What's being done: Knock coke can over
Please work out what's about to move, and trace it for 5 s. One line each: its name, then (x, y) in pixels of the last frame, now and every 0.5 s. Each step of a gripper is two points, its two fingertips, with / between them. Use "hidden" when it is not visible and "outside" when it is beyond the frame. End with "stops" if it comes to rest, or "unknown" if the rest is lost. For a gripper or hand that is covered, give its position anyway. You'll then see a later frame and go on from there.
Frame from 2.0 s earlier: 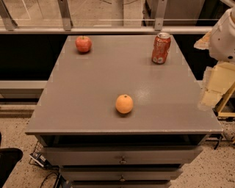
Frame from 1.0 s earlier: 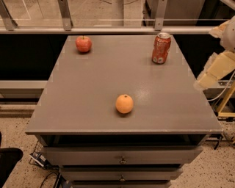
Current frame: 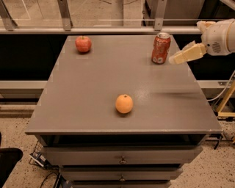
robot gripper: (171, 61)/(198, 24) (164, 63)/(192, 31) (161, 63)/(189, 33) (159, 61)/(187, 36) (158, 60)/(186, 39) (158, 61)/(185, 41) (157, 61)/(182, 43) (156, 60)/(179, 42) (155, 60)/(177, 41) (154, 58)/(173, 41) (153, 54)/(166, 44)

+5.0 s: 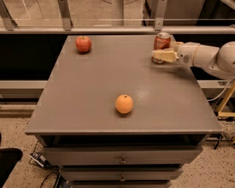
red coke can: (161, 48) (160, 48) (159, 48) (157, 47) (155, 45) (154, 48) (153, 51) (152, 53) (152, 54) (152, 56) (150, 57)
robot gripper: (153, 54)/(166, 44) (153, 53)/(164, 44) (153, 53)/(163, 44) (151, 52)/(161, 42) (150, 51)/(158, 41) (149, 55)/(157, 44) (148, 58)/(155, 48) (148, 60)/(154, 50) (148, 62)/(153, 51) (148, 63)/(152, 53) (146, 64)/(151, 53)

